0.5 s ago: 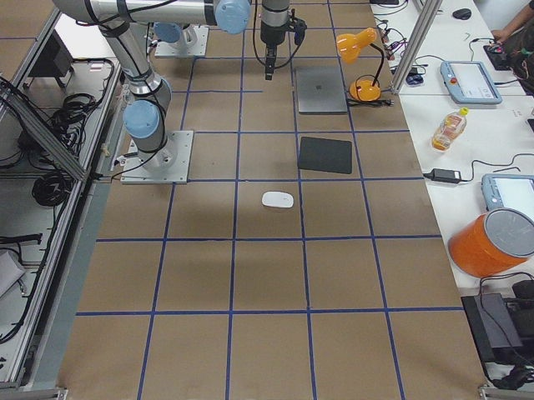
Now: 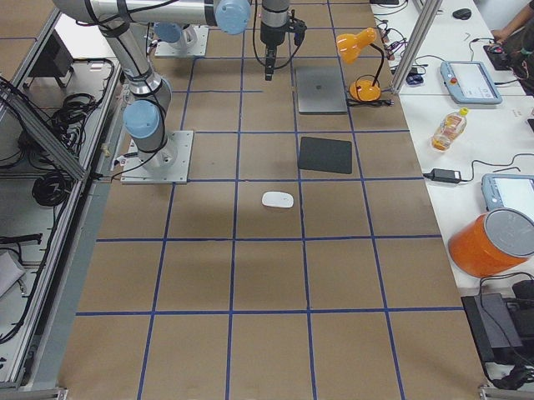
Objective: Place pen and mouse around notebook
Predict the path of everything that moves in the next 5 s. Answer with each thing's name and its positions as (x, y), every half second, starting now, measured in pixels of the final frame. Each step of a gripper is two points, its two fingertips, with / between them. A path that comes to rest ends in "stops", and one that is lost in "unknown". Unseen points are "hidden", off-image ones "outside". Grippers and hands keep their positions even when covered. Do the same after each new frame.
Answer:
pink pen: hidden hidden hidden (270, 15) (270, 15) (270, 15) (270, 15) (271, 14) (277, 7) (283, 7) (287, 20)
right gripper: (269, 81)/(269, 76) (270, 90)/(270, 85) (271, 103)/(272, 97) (285, 155)/(286, 148) (284, 186)/(284, 178) (280, 198)/(280, 189) (279, 204)/(279, 193) (278, 209)/(279, 198) (278, 210)/(279, 197) (278, 209)/(279, 197) (288, 204)/(289, 193)
left gripper: outside outside outside outside (270, 15)/(270, 11) (269, 16)/(269, 12) (269, 17)/(269, 13) (269, 17)/(269, 13) (274, 10)/(274, 7) (281, 9)/(280, 6) (285, 23)/(283, 19)

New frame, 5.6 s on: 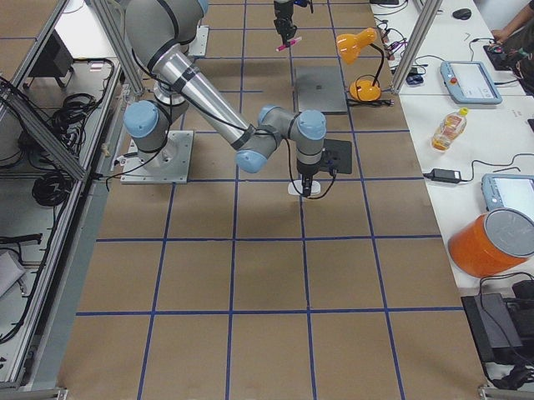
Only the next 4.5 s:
white computer mouse: (304, 188) (319, 172) (334, 156) (339, 149) (336, 150) stops
pink pen: (289, 44) hidden hidden hidden hidden hidden hidden (274, 89) stops
right gripper: (306, 197)/(306, 185) (321, 180)/(321, 169) (337, 164)/(337, 153) (342, 156)/(342, 146) (339, 157)/(339, 147) (335, 156)/(335, 146) (314, 128)/(314, 119) (293, 100)/(294, 93) (280, 85)/(280, 80) (271, 80)/(272, 75)
left gripper: (289, 47)/(285, 43) (281, 61)/(281, 59) (273, 75)/(276, 75) (270, 81)/(277, 82) (270, 79)/(285, 81) (270, 78)/(291, 81) outside outside outside outside

